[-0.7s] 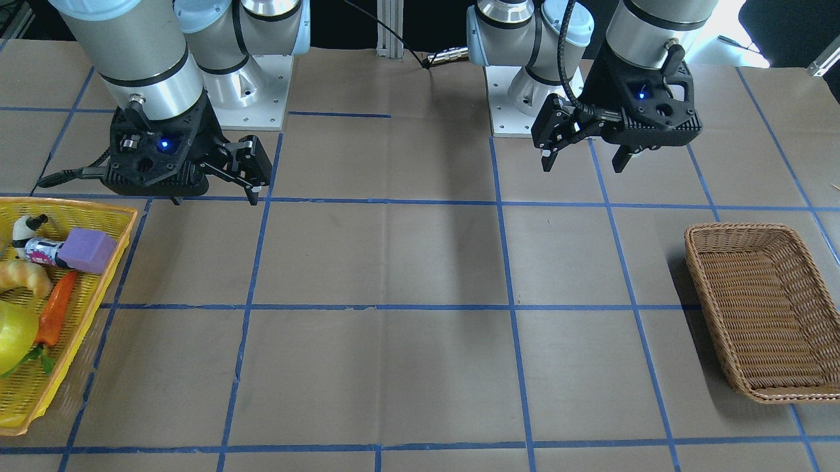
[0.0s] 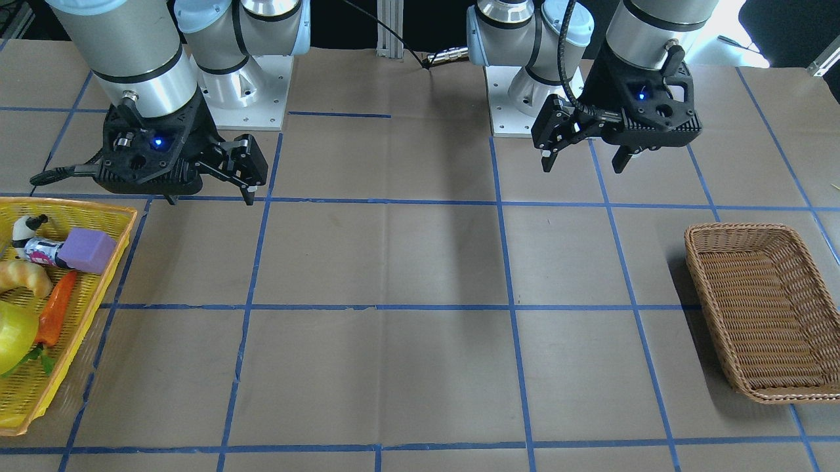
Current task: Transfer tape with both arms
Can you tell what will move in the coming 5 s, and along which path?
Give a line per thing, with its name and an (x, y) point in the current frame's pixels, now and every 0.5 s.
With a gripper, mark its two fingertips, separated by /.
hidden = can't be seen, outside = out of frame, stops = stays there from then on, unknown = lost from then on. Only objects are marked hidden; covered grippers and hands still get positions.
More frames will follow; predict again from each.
yellow tape roll: (4, 337) (4, 337) (4, 337) (4, 337) (4, 337) (2, 332) (63, 313) (183, 295) (326, 286) (361, 288) (396, 289)
robot's right gripper: (247, 201)/(179, 201) (167, 246)/(94, 255) (24, 295)/outside (28, 311)/outside (35, 312)/outside (26, 317)/(14, 321) (42, 294)/(29, 297) (223, 274)/(210, 277) (390, 271)/(377, 271) (449, 271)/(424, 270) (398, 274)/(343, 271)

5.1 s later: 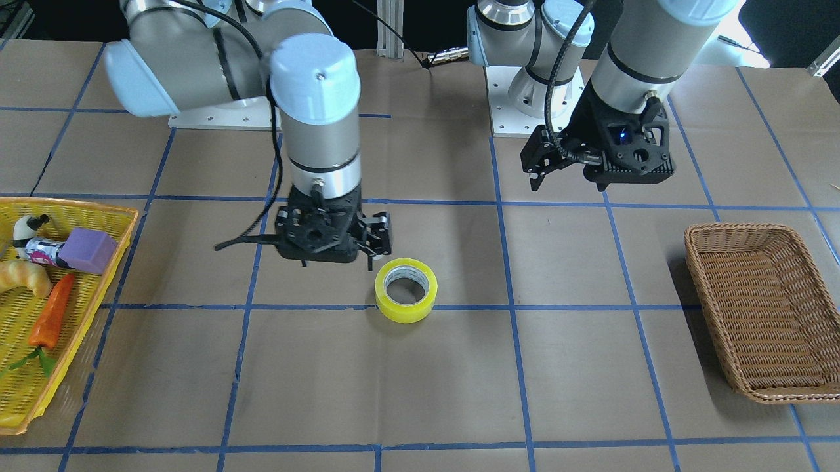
yellow tape roll: (406, 290) (406, 290) (406, 290) (409, 289) (434, 284) (509, 283) (650, 287) (771, 294) (773, 316) stops
robot's left gripper: (595, 187)/(535, 186) (523, 237)/(470, 241) (450, 274)/(402, 277) (437, 285)/(402, 287) (436, 285)/(425, 285) (539, 281)/(527, 282) (696, 282)/(684, 282) (809, 298)/(796, 297) (813, 311)/(797, 309) (824, 287)/(771, 280) (700, 235)/(642, 238)
robot's right gripper: (368, 265)/(310, 262) (261, 219)/(196, 212) (257, 200)/(193, 195) (248, 200)/(183, 197) stops

